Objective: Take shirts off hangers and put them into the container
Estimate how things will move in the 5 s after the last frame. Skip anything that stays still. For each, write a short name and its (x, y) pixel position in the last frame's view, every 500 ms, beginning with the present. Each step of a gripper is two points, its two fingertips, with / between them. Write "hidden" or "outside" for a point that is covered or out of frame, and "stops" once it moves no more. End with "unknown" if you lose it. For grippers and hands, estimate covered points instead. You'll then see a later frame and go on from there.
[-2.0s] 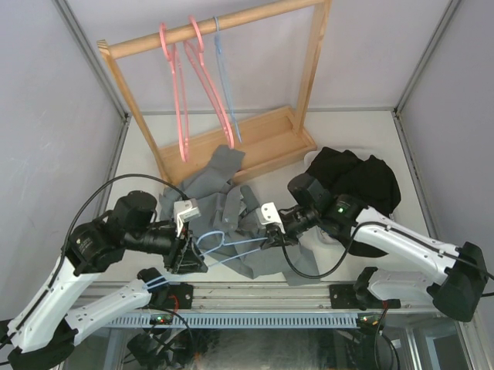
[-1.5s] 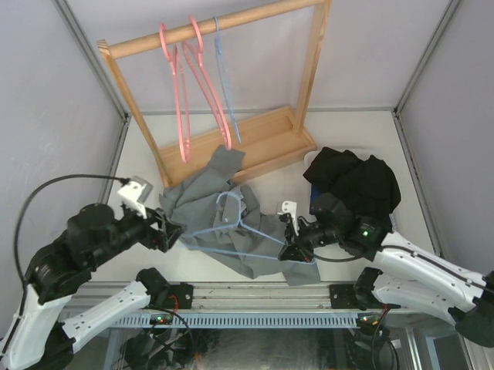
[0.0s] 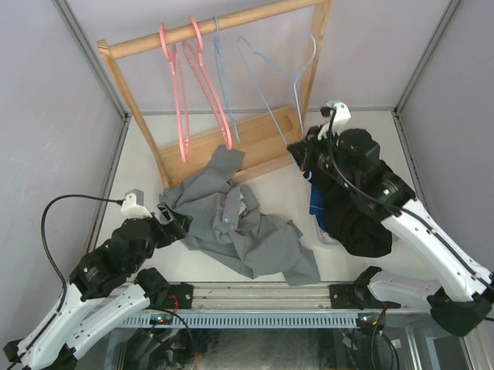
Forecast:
light blue wire hanger: (278, 86) (261, 72) (261, 65) (255, 70) (259, 70) stops
gray shirt: (235, 224) (235, 224) (235, 224) (235, 224) (235, 224) (235, 224) (249, 222) (306, 194) (367, 172) (344, 208) (343, 210)
robot's left gripper: (169, 225)/(190, 217) (173, 226)/(193, 218) (169, 226)/(189, 217) (178, 227)/(201, 218) (171, 224)/(192, 215) (163, 229)/(185, 218) (162, 229)/(184, 219) (162, 229)/(185, 219) (163, 228)/(185, 218) (163, 228)/(186, 218) (167, 227)/(190, 217)
robot's right gripper: (290, 145)/(291, 145) (271, 106)/(272, 106) (269, 131)/(284, 126) (266, 191)/(280, 180) (227, 235)/(245, 215) (220, 240)/(240, 225) (251, 224)/(252, 224) (343, 155)/(344, 155) (425, 76)/(427, 76) (362, 178)/(363, 178) (350, 171)/(366, 174)

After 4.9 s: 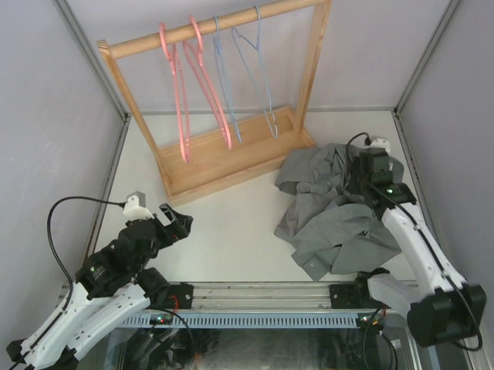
gray shirt: (343, 210) (345, 209) (347, 207) (347, 207) (348, 205) stops
robot's right gripper: (350, 181)/(361, 183) (313, 179)/(332, 174) (282, 236)/(306, 237) (293, 221)/(303, 225) (315, 185)/(316, 185) (357, 193)/(359, 193) (346, 166)/(360, 172) (271, 192)/(283, 191) (273, 191)/(287, 189) (281, 190)/(290, 188) (286, 187)/(286, 187)

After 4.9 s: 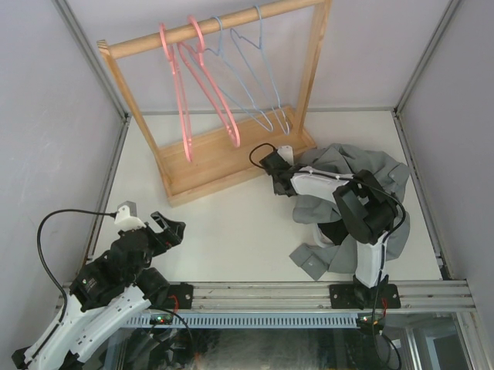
robot's right gripper: (286, 188)/(286, 188) (320, 143)/(321, 143) (362, 173)/(362, 174) (353, 190)/(364, 194) (301, 260)/(310, 254) (297, 271)/(308, 265) (299, 263)/(299, 263) (311, 223)/(311, 223) (286, 239)/(299, 233) (273, 271)/(297, 258) (284, 256)/(285, 256)

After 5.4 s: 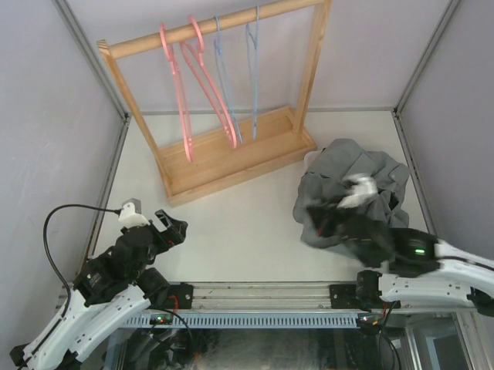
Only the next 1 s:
light blue wire hanger: (254, 71) (265, 69) (249, 71)
robot's right gripper: (308, 207)/(308, 207) (363, 154)/(369, 156) (371, 129)/(403, 137)

